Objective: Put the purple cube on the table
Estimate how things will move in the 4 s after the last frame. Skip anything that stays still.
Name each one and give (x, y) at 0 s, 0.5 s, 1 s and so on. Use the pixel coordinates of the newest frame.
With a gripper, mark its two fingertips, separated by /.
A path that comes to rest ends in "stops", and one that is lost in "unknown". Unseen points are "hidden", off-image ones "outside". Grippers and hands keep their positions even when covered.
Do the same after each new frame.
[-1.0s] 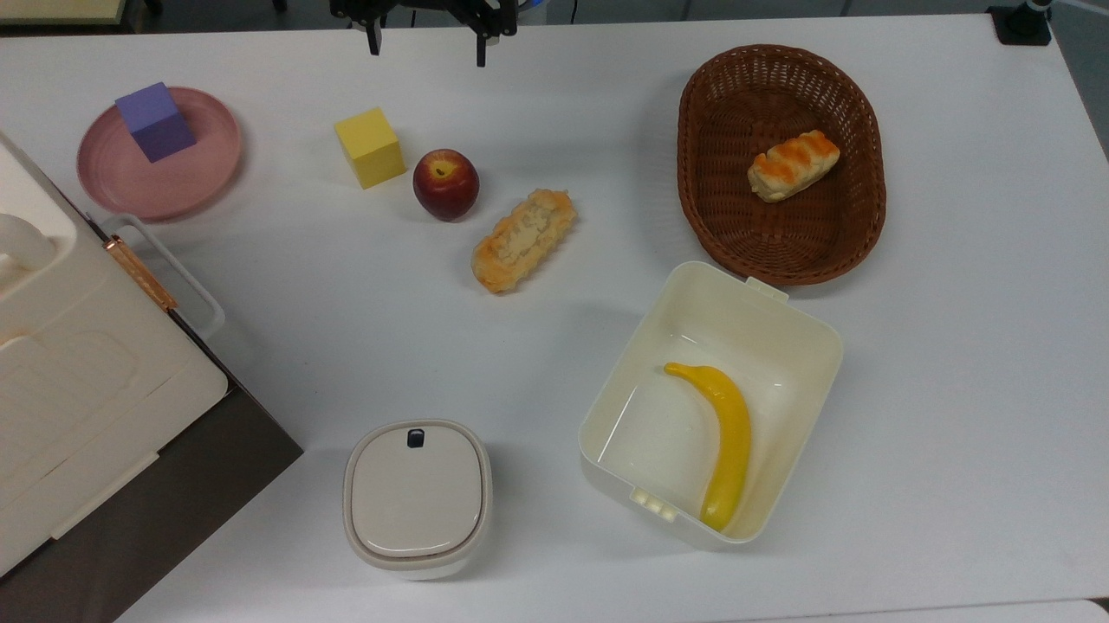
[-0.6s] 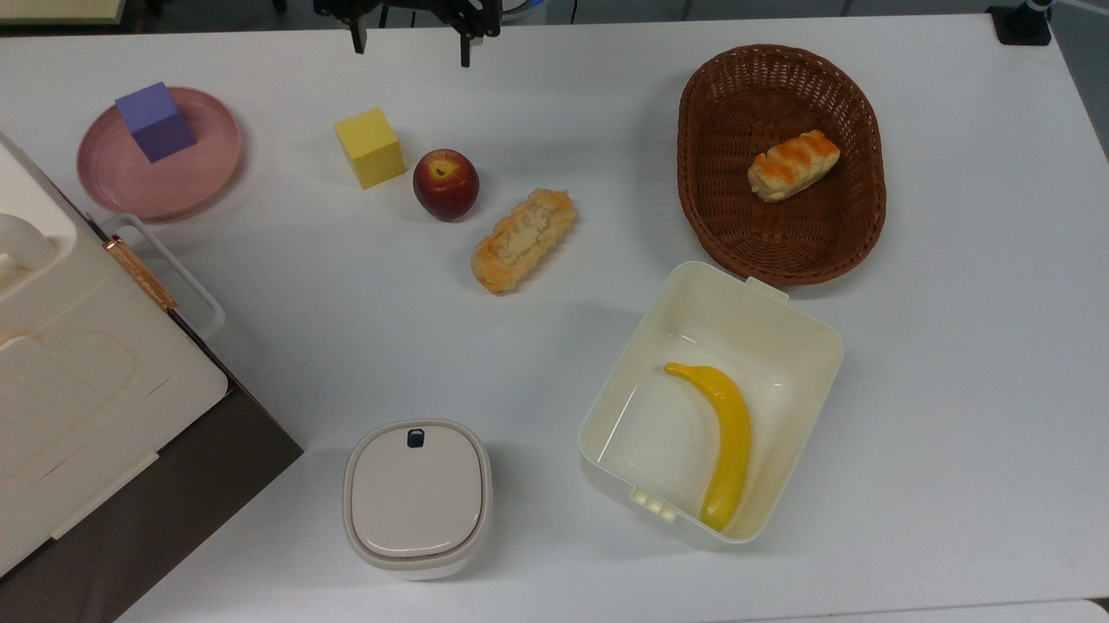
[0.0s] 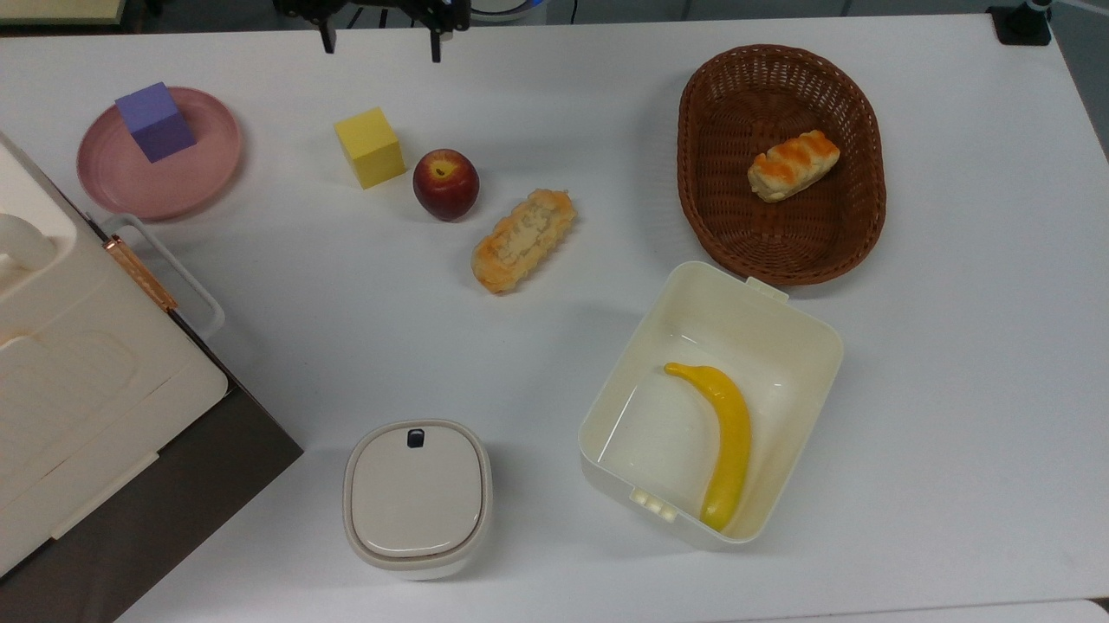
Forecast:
purple cube: (156, 123) (156, 123) (156, 123) (156, 123) (156, 123) (156, 123) (150, 124) (187, 131) (280, 162)
black robot gripper: (329, 52)/(437, 61) (242, 40)/(349, 41) (163, 10)/(267, 13) (90, 53)/(182, 32) (92, 108)/(175, 89) (111, 128)/(186, 106) (114, 130)/(181, 115) (152, 133)/(219, 122) (245, 163)/(314, 151)

